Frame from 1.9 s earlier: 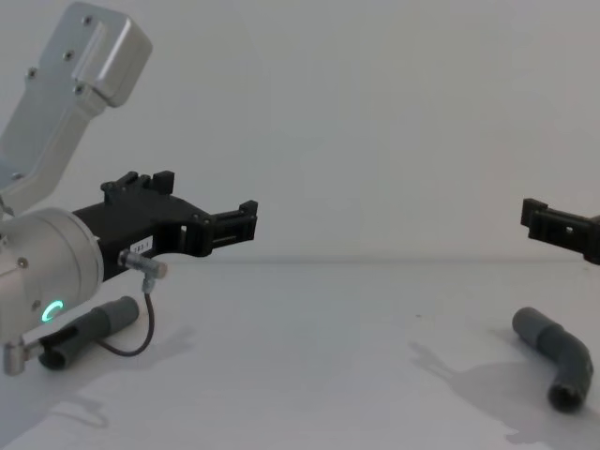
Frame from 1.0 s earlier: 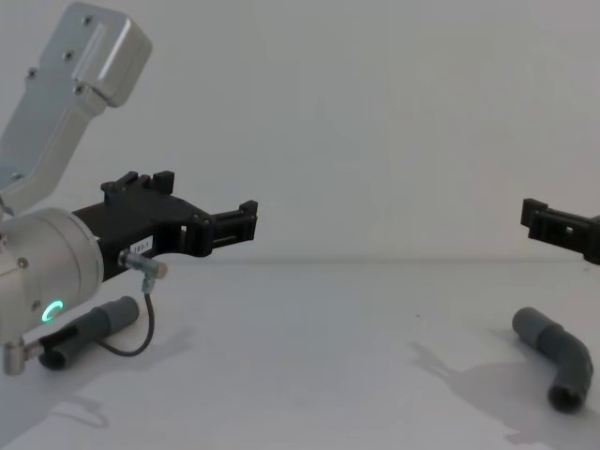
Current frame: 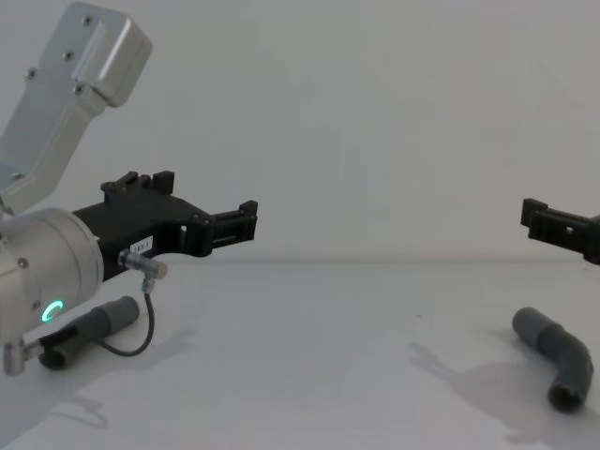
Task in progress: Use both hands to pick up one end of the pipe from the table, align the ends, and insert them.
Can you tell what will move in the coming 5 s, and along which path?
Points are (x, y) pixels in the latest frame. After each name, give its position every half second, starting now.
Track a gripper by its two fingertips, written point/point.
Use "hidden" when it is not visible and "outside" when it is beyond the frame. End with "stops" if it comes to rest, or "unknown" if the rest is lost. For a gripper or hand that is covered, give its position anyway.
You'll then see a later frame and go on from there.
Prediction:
left gripper: (165, 181)/(249, 212) (165, 181)/(249, 212) (165, 181)/(249, 212) (165, 181)/(249, 212) (164, 182)/(248, 213) (162, 185)/(245, 216) (123, 195)/(209, 224) (66, 205)/(154, 229) (30, 229)/(117, 248) (12, 254)/(98, 274) (15, 265)/(99, 286)

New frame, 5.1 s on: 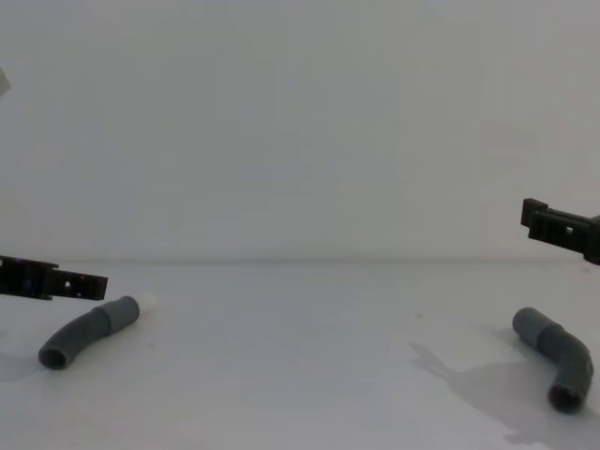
gray hose with white connector: (96, 327) (96, 327) (96, 327) (96, 327) (96, 327) (97, 328) (103, 329) stops
left gripper: (16, 266)/(99, 287) (27, 278)/(108, 300) (46, 284)/(123, 306) (63, 293)/(137, 315) (77, 299)/(149, 322) (90, 305)/(155, 326) (109, 313)/(145, 326) (118, 317)/(140, 325) stops
right gripper: (532, 212)/(598, 192) (532, 212)/(598, 192) (532, 212)/(598, 192) (532, 212)/(598, 192) (532, 212)/(598, 192) (532, 212)/(598, 192) (532, 212)/(598, 192) (532, 212)/(598, 192) (540, 218)/(598, 199) (551, 229)/(598, 210) (555, 257)/(598, 239)

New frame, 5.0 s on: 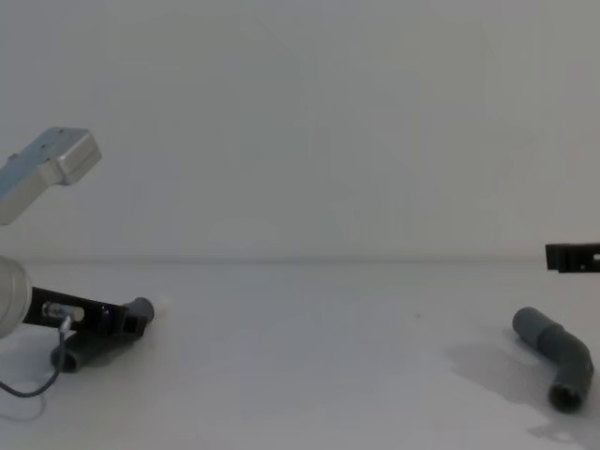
right gripper: (555, 257)/(598, 239) (543, 278)/(598, 262) (544, 305)/(598, 286) (540, 326)/(598, 307) (538, 338)/(598, 318) (535, 344)/(598, 323) (531, 350)/(598, 329) (528, 356)/(598, 335) (534, 361)/(598, 339) (542, 359)/(594, 341) (549, 357)/(588, 343)

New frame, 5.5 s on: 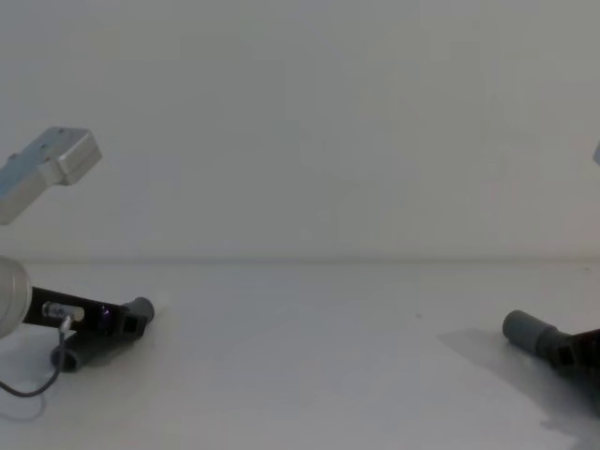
gray hose with white connector: (108, 330) (108, 330) (108, 330) (108, 330) (112, 327) (126, 309) (137, 293) (150, 284) (164, 277) (181, 277) (198, 280)
gray hose with gray socket: (569, 356) (572, 340) (575, 324) (568, 311) (545, 307) (518, 311) (505, 309) (497, 315) (492, 320) stops
left gripper: (118, 317)/(140, 325) (118, 317)/(140, 325) (118, 317)/(140, 325) (118, 317)/(140, 325) (121, 314)/(143, 322) (132, 296)/(154, 307) (144, 277)/(167, 292) (162, 266)/(180, 286) (179, 258)/(193, 282) (199, 256)/(209, 284) (218, 259)/(224, 289)
right gripper: (557, 354)/(581, 344) (563, 342)/(586, 329) (569, 329)/(590, 313) (564, 319)/(582, 300) (540, 316)/(554, 292) (513, 320)/(523, 293) (501, 318)/(507, 289) (491, 321)/(497, 292) (486, 326)/(491, 296) stops

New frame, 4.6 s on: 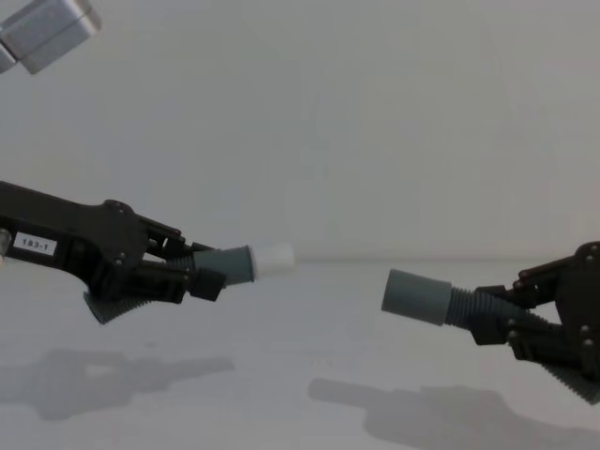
gray hose with white connector: (185, 278) (202, 280) (223, 278) (236, 282) (246, 288) (257, 289) (264, 292) (266, 296) (266, 296) (264, 293) (258, 295)
left gripper: (203, 257)/(212, 285) (221, 260)/(227, 290) (244, 258)/(247, 289) (257, 261)/(261, 292) (267, 266)/(269, 299) (278, 268)/(280, 301) (285, 271)/(286, 303) (287, 274)/(288, 307) (286, 275)/(287, 307) (285, 273)/(286, 305) (279, 274)/(279, 306)

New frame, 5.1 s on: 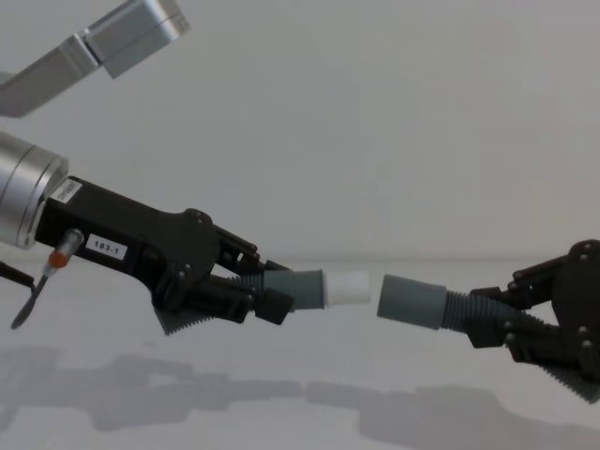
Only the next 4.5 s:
gray hose with gray socket: (487, 326) (483, 316) (481, 316) (478, 317) (476, 318) (477, 319) (479, 320) stops
left gripper: (277, 275)/(277, 307) (286, 274)/(287, 306) (288, 274)/(288, 306) (290, 274)/(289, 306) (288, 276)/(287, 308) (283, 278)/(281, 310) stops
right gripper: (480, 332)/(485, 301) (476, 322)/(480, 292) (474, 323)/(477, 292) (472, 324)/(475, 292) (470, 325)/(472, 292) (470, 326)/(472, 293) (473, 328)/(475, 294) stops

